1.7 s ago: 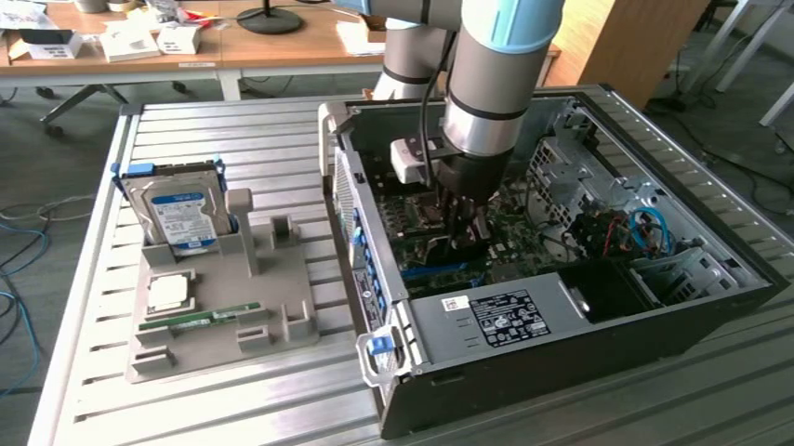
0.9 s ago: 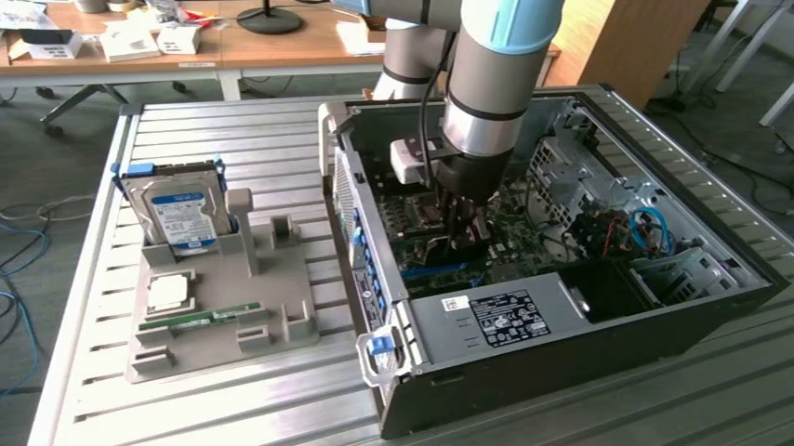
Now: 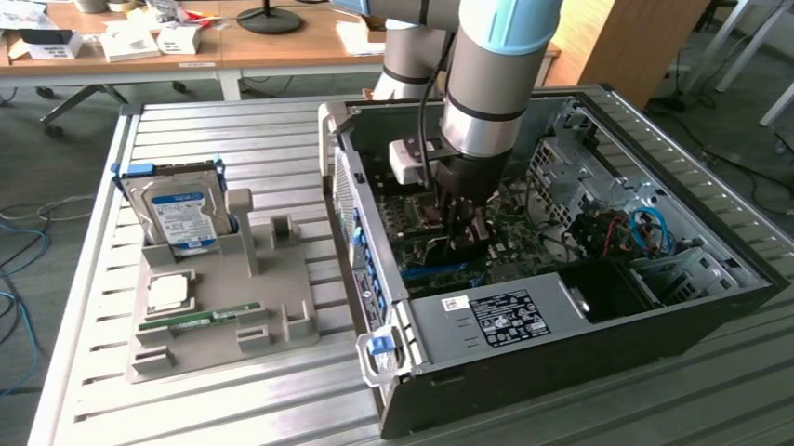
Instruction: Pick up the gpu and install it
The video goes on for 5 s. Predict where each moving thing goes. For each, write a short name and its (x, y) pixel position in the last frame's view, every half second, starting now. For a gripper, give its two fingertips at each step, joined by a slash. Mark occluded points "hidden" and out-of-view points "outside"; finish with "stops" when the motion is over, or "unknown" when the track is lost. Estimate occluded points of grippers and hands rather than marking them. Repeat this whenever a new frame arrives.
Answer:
gripper: (447, 243)/(452, 252) (447, 243)/(452, 252) (447, 243)/(452, 252) (447, 243)/(451, 253) (447, 243)/(452, 253) (447, 243)/(452, 253) (446, 241)/(453, 255) (446, 241)/(453, 254) (448, 237)/(454, 250) (449, 231)/(456, 245) (450, 227)/(457, 240)

